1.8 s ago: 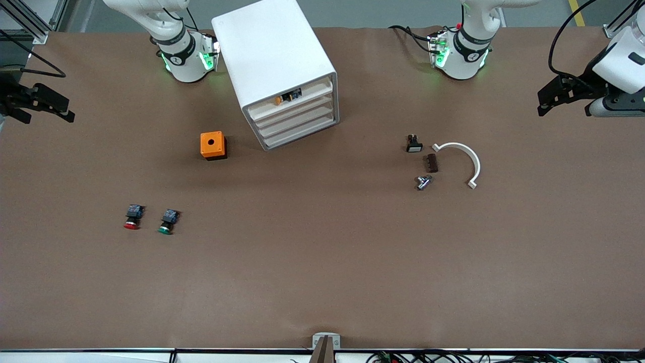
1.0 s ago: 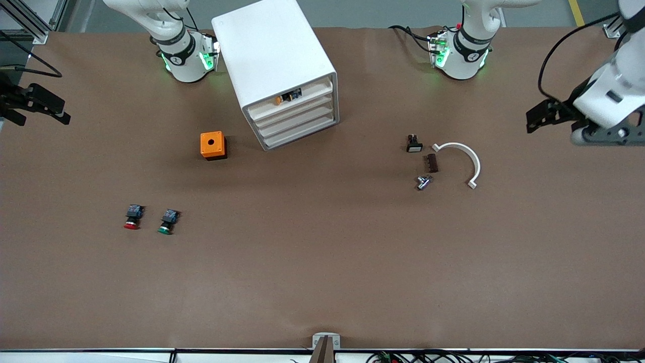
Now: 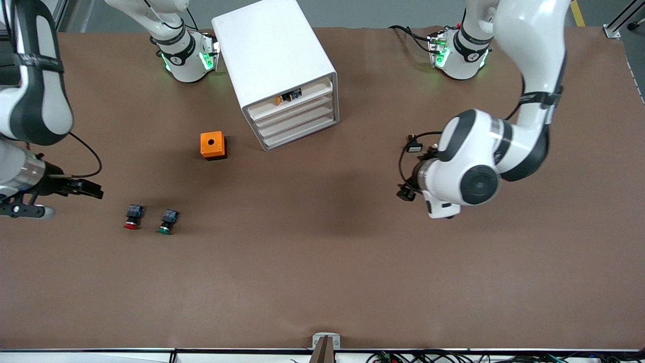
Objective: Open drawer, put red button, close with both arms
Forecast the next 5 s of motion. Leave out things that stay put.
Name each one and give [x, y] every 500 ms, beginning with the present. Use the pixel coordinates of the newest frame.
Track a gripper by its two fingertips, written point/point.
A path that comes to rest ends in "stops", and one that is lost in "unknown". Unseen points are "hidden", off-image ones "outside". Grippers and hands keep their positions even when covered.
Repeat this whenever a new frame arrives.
red push button: [134, 216] [134, 216] [133, 215] [133, 214] [134, 213] [172, 194] [210, 176] [258, 155] [293, 145] [307, 152] [308, 152]
white drawer: [280, 81] [280, 81] [280, 81] [280, 81] [281, 81] [290, 100] [299, 118] [301, 126] stops
robot's left gripper: [402, 185]/[419, 160] [345, 175]/[348, 146] [313, 157]/[308, 131] [303, 136]/[299, 118] [296, 119]/[292, 108] [293, 113]/[291, 110] [314, 150]/[313, 147] [325, 174]/[323, 160] [369, 206]/[369, 177] [406, 222]/[414, 190] [415, 214]/[438, 192]
robot's right gripper: [68, 193]/[99, 195] [108, 204]/[133, 209] [117, 210]/[141, 216] [125, 211]/[140, 215] [128, 207]/[138, 210] [142, 184]/[153, 190] [209, 167]/[218, 175] [263, 142]/[271, 152] [298, 136]/[304, 146] [307, 141]/[317, 157] [276, 141]/[296, 164]

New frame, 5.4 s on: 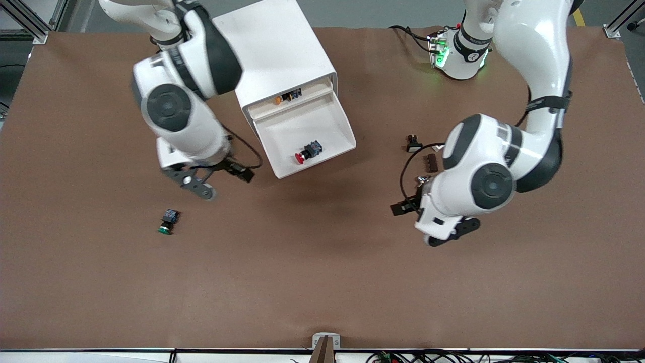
red push button: [308, 152] [308, 152] [306, 149] hidden hidden hidden [288, 108] stops
white drawer: [301, 126] [301, 126] [299, 122] [290, 104] [282, 84] stops
robot's left gripper: [399, 207]/[429, 195] [346, 198]/[375, 191] [314, 176]/[340, 168] [298, 153]/[323, 144] [286, 128]/[311, 118] [284, 123]/[309, 114] [317, 169]/[342, 155] [412, 209]/[438, 188] [515, 190]/[548, 172] [556, 140]/[598, 131] [536, 109]/[578, 103]
robot's right gripper: [218, 159]/[246, 176] [114, 172]/[149, 177] [61, 162]/[96, 163] [51, 158]/[86, 160] [40, 157]/[77, 159] [39, 151]/[77, 153] [30, 129]/[69, 130] stops

